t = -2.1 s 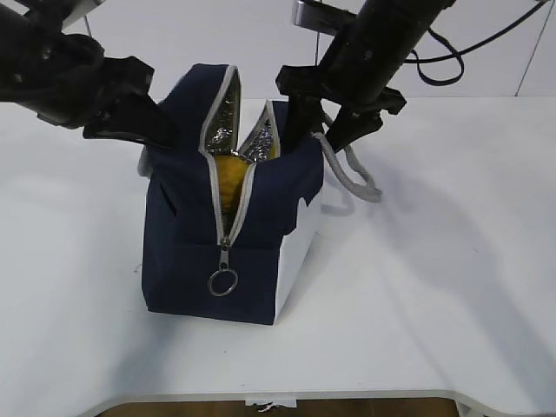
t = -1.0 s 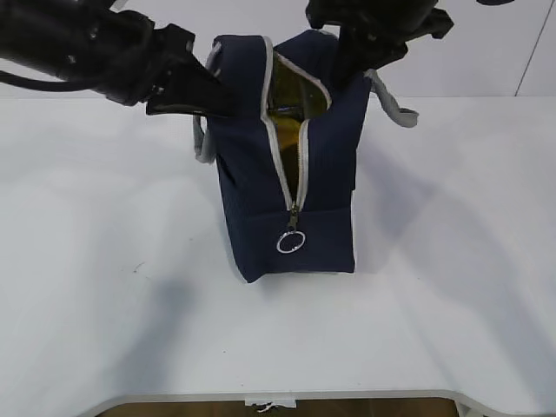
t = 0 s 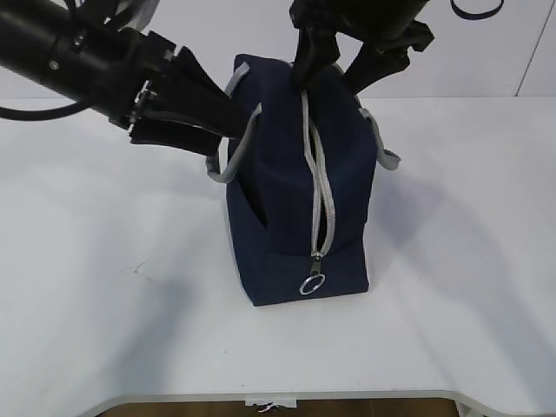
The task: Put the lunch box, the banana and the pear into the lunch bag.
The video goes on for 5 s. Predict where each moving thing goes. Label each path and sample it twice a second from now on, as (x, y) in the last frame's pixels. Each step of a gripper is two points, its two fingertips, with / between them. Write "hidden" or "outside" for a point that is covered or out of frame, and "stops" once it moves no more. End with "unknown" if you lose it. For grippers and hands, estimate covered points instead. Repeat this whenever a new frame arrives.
robot's left gripper: (232, 144)/(253, 124) (150, 139)/(182, 127) (155, 142)/(189, 132) (160, 144)/(194, 134) (159, 142)/(193, 133) stops
robot's right gripper: (296, 89)/(340, 94) (343, 36)/(388, 34) outside (497, 60)/(547, 45) (506, 62)/outside (431, 187)/(474, 159) (371, 253)/(403, 224) (336, 303)/(363, 274) (324, 318)/(350, 291) (327, 317)/(354, 293) (317, 313)/(344, 292)

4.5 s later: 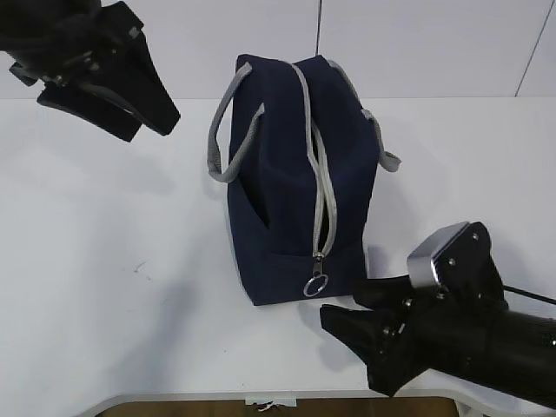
robot's right gripper: (327, 317)/(354, 293) (317, 313)/(344, 292) (309, 307)/(335, 287) (296, 300)/(321, 280) (291, 304)/(315, 284) (302, 303)/(320, 290) (310, 296)/(317, 292) (317, 300)/(317, 300) (324, 292)/(324, 292) (329, 274)/(329, 274) (336, 257)/(336, 257)

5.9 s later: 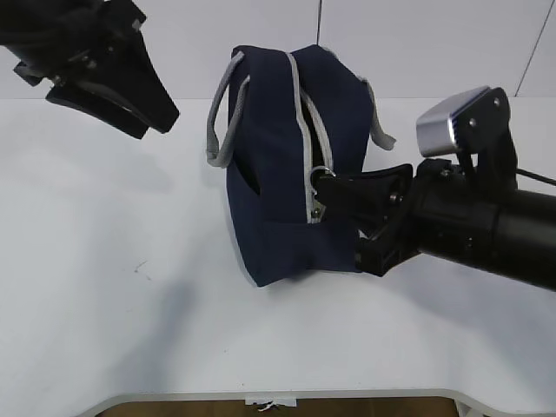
navy lunch bag: (297, 162) (293, 158) (290, 150) (280, 143) (272, 140) (272, 141) (272, 143) (269, 147) (263, 152) (258, 157) (251, 158)
robot's left gripper: (168, 136)/(191, 128) (168, 136)/(190, 128) (171, 138)/(194, 130) (183, 155)/(211, 153) (193, 132)/(222, 129) (236, 136)/(264, 134) (257, 140)/(260, 140) (230, 144)/(230, 144) (207, 167)/(208, 167) (198, 178)/(198, 178) (188, 172)/(188, 172)
robot's right gripper: (322, 187)/(322, 187) (310, 133)/(310, 133) (310, 68)/(310, 68) (276, 42)/(276, 42) (269, 31)/(269, 31) (269, 32)/(269, 32) (271, 33)/(271, 33) (270, 14)/(270, 14) (285, 27)/(285, 27) (302, 24)/(303, 24) (300, 25)/(300, 25)

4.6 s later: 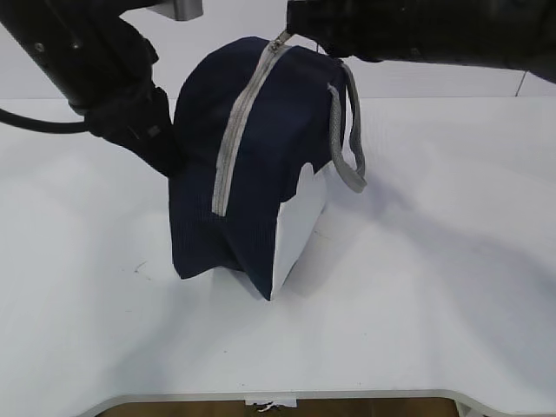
navy lunch bag: (257, 158) (249, 158) (248, 161) (248, 161) (247, 161) (242, 170) (238, 193) (237, 207) (235, 208) (230, 208) (217, 203)
robot's left gripper: (197, 179)/(197, 179) (187, 172)/(187, 172) (185, 171)/(185, 171) (185, 171)/(185, 171) (183, 163)/(183, 163) (172, 161)/(184, 168) (168, 93)/(204, 97) (209, 129)/(243, 134) (228, 135)/(260, 139) (242, 141)/(242, 141) (226, 112)/(227, 112)
robot's right gripper: (303, 19)/(303, 19) (299, 22)/(299, 22) (323, 21)/(323, 21) (331, 20)/(331, 20) (334, 26)/(334, 26) (316, 18)/(316, 18) (293, 36)/(293, 36) (284, 44)/(284, 44) (284, 45)/(284, 45) (283, 45)/(283, 45) (291, 43)/(291, 43)

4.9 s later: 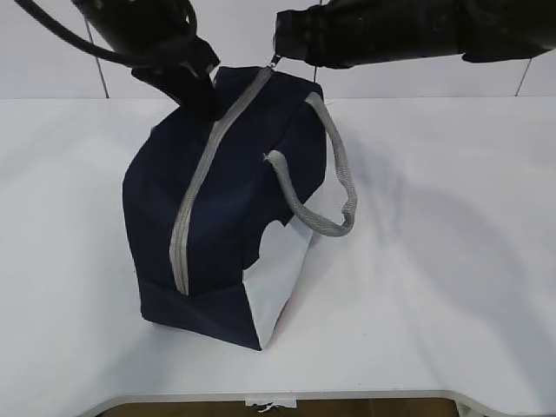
navy lunch bag: (226, 208) (190, 187) (185, 189) (186, 190) (186, 192) (186, 192) (186, 193) (181, 201) (176, 210) stops
robot's left gripper: (231, 125)/(231, 126) (218, 87)/(218, 87) (215, 82)/(215, 82) (214, 82)/(214, 82) (212, 86)/(213, 86) (212, 88)/(212, 88) (212, 88)/(212, 88) (215, 108)/(215, 108) (205, 119)/(228, 131) (181, 91)/(215, 108) (172, 66)/(208, 82)
robot's right gripper: (288, 44)/(288, 44) (292, 68)/(292, 68) (290, 107)/(290, 107) (290, 108)/(290, 108) (289, 108)/(289, 108) (285, 107)/(292, 109) (276, 96)/(304, 102) (281, 42)/(310, 49) (322, 36)/(347, 45) (320, 40)/(343, 47) (320, 45)/(343, 42)

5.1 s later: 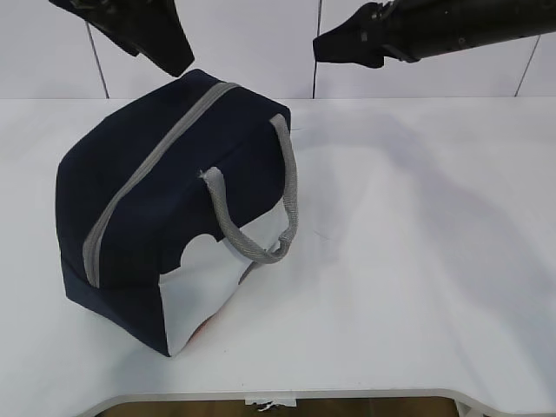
robot's left gripper: (170, 62)/(206, 77) (119, 3)/(160, 13) outside/(75, 5) outside outside stops
robot's right gripper: (319, 47)/(341, 43) (328, 52)/(346, 50) (345, 29)/(361, 29) (365, 35)/(381, 34) (383, 20)/(400, 18) (386, 17)/(403, 14) (387, 18)/(403, 15) (388, 16)/(405, 13) (387, 18)/(404, 15) (387, 17)/(405, 15) (390, 18)/(411, 15)

